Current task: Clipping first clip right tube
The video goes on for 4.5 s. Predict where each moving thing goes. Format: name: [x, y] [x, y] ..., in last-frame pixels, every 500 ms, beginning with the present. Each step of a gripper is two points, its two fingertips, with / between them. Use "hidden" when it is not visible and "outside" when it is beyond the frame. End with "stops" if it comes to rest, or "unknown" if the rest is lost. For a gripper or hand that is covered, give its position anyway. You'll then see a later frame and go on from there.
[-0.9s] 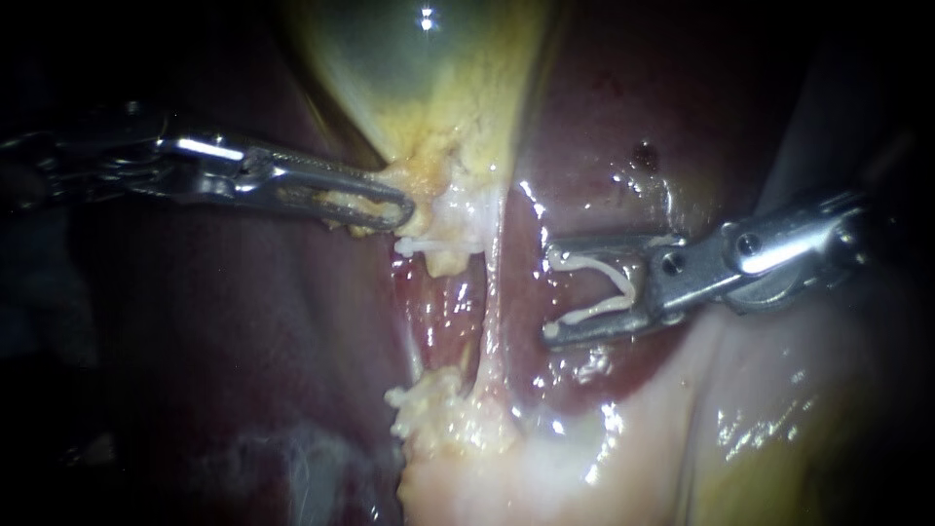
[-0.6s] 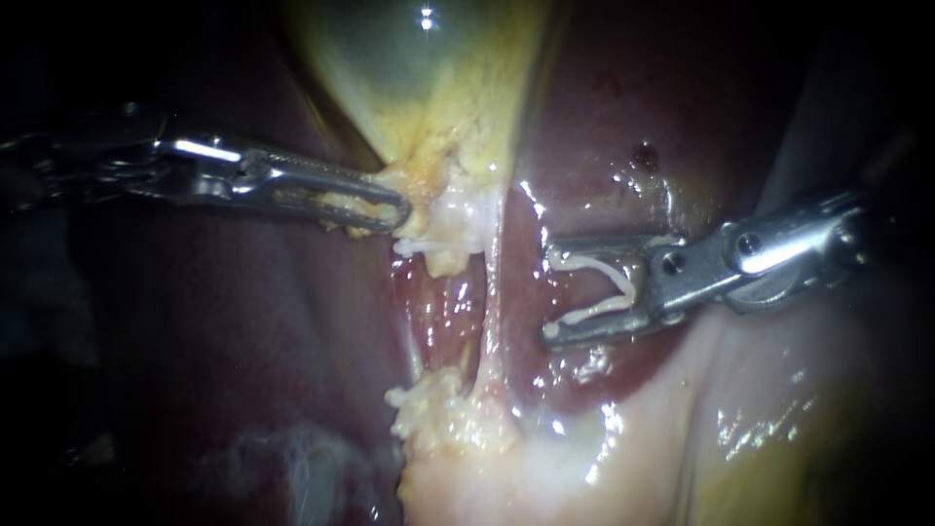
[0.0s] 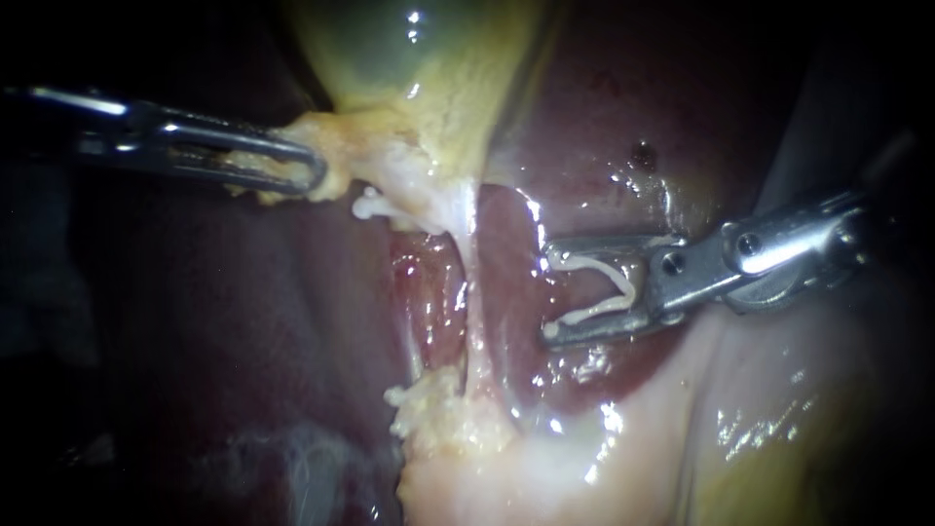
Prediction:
white surgical clip: [590, 294] [586, 292] [549, 332] [505, 342] [472, 348] [457, 356] [443, 384] [435, 397] stops
thin pink tissue tube: [473, 300] [465, 295] [465, 295] [466, 295] [465, 295] [465, 297] [456, 304] stops
right gripper: [545, 251]/[544, 339] [541, 251]/[536, 339] [508, 294]/[494, 370] [478, 306]/[454, 374] [448, 316]/[422, 381] [427, 328]/[406, 390] [405, 354]/[394, 419] [393, 370]/[388, 428] [391, 374]/[388, 415] [389, 379]/[387, 401]

